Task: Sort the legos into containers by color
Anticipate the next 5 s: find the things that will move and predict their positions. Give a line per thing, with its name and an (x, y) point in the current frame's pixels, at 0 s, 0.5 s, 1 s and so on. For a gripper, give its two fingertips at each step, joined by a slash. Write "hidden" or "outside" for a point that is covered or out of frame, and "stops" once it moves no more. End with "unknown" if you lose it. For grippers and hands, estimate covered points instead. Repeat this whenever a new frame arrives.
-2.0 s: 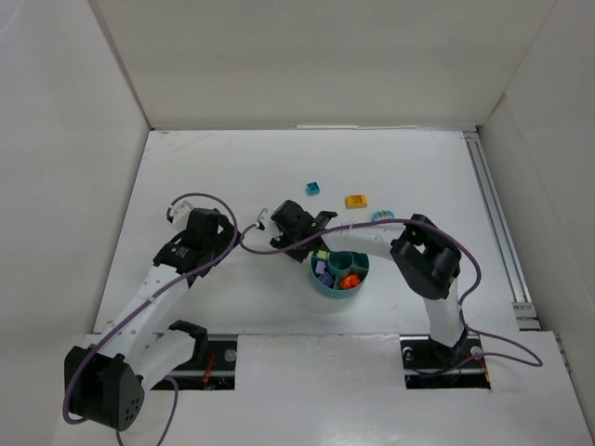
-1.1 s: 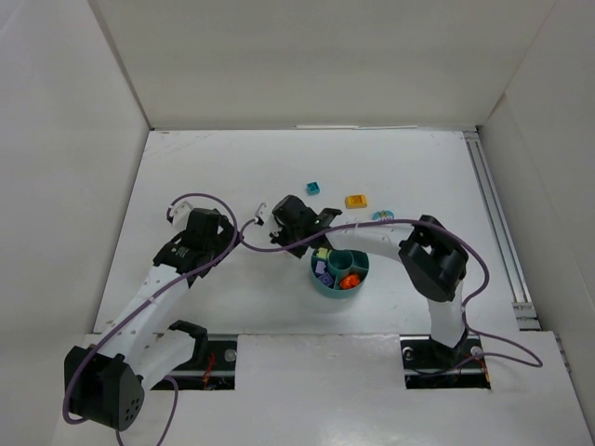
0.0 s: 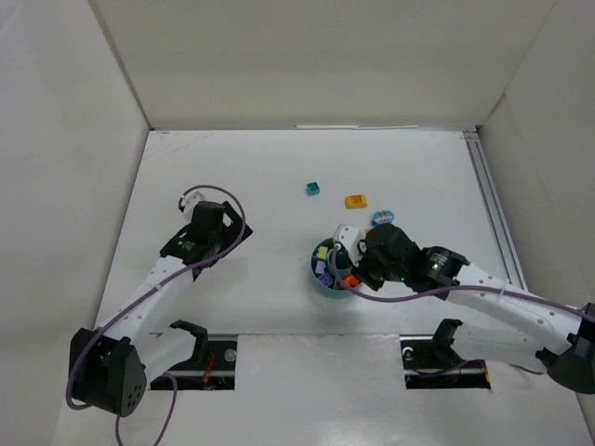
robot's left gripper: (223, 250)/(249, 230) (237, 239)/(264, 221) (282, 195)/(311, 184) (299, 188)/(322, 180) (307, 194)/(319, 191) (308, 195)/(316, 193) (328, 192)/(337, 193) (346, 237)/(354, 242) (340, 250)/(348, 256) (329, 251)/(347, 265) (291, 216)/(325, 221)
robot's right gripper: (353, 274)/(353, 274) (348, 280)/(356, 266) (383, 229)/(411, 212) (404, 217)/(432, 205) (405, 216)/(433, 204) (401, 216)/(428, 204) (399, 220)/(426, 206) (398, 219)/(424, 204) (398, 219)/(424, 204) (398, 219)/(424, 205) (378, 222)/(401, 207)

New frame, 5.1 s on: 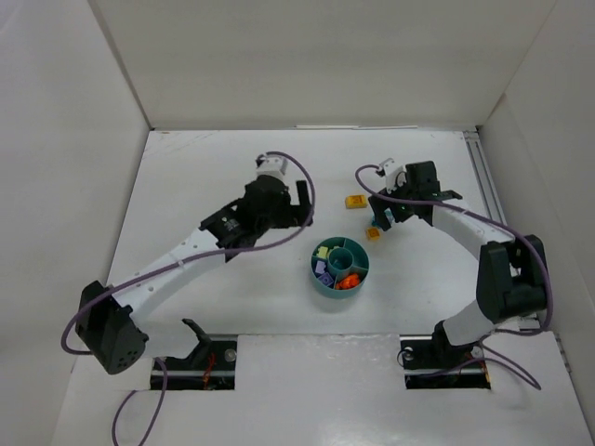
teal oval printed brick: (383, 218) (385, 219) (388, 221) (389, 222) (389, 223) (371, 215) (347, 226) (335, 256) (336, 260) (339, 261) (340, 262)
robot's left gripper: (279, 210)/(313, 210) (261, 210)/(292, 201) (262, 211)/(292, 202) (263, 214)/(294, 205) (263, 213)/(293, 204) (264, 213)/(295, 204) (263, 214)/(294, 205) stops
robot's right gripper: (376, 221)/(398, 205) (373, 220)/(393, 207) (376, 215)/(388, 209) (374, 215)/(395, 204) (379, 224)/(392, 216) (375, 211)/(388, 200) (333, 247)/(335, 229) (333, 263)/(334, 245) (333, 270)/(333, 245) (341, 255)/(343, 239) (347, 237)/(355, 219)

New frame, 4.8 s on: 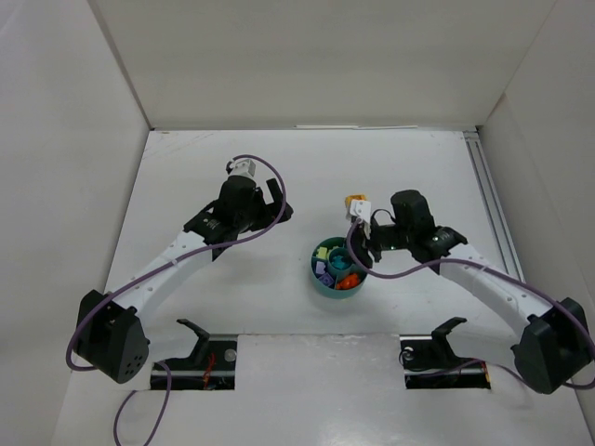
yellow rectangular brick: (356, 201) (356, 201) (356, 201) (355, 203) (354, 204) (354, 202) (361, 201) (361, 232) (358, 248) hidden hidden
robot's left gripper: (261, 218)/(291, 210) (267, 211)/(297, 204) (266, 200)/(296, 194) (268, 196)/(297, 191) (267, 196)/(297, 191) (265, 198)/(294, 193) (261, 200)/(291, 195) (261, 206)/(290, 201) (261, 209)/(290, 205) stops
robot's right gripper: (340, 258)/(343, 243) (359, 206)/(379, 188) (358, 207)/(370, 184) (358, 215)/(366, 192) (355, 214)/(359, 201) (356, 213)/(359, 205) (369, 210)/(373, 200) (368, 244)/(373, 234) (367, 257)/(374, 248) (363, 263)/(370, 253) (357, 265)/(371, 245)

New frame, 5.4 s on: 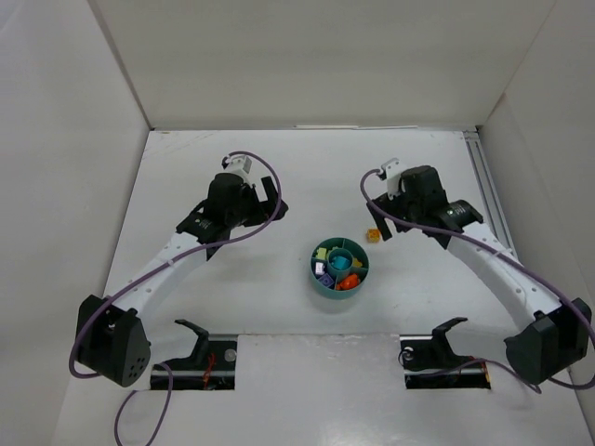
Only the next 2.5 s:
robot's left gripper: (257, 211)/(287, 206) (255, 215)/(285, 209) (252, 218)/(282, 211) (247, 221)/(277, 213) (242, 227)/(272, 218) (241, 231)/(270, 221)
robot's right gripper: (377, 227)/(405, 210) (367, 226)/(389, 215) (365, 235)/(379, 229) (372, 219)/(382, 214) (352, 239)/(360, 231) (346, 251)/(358, 237)

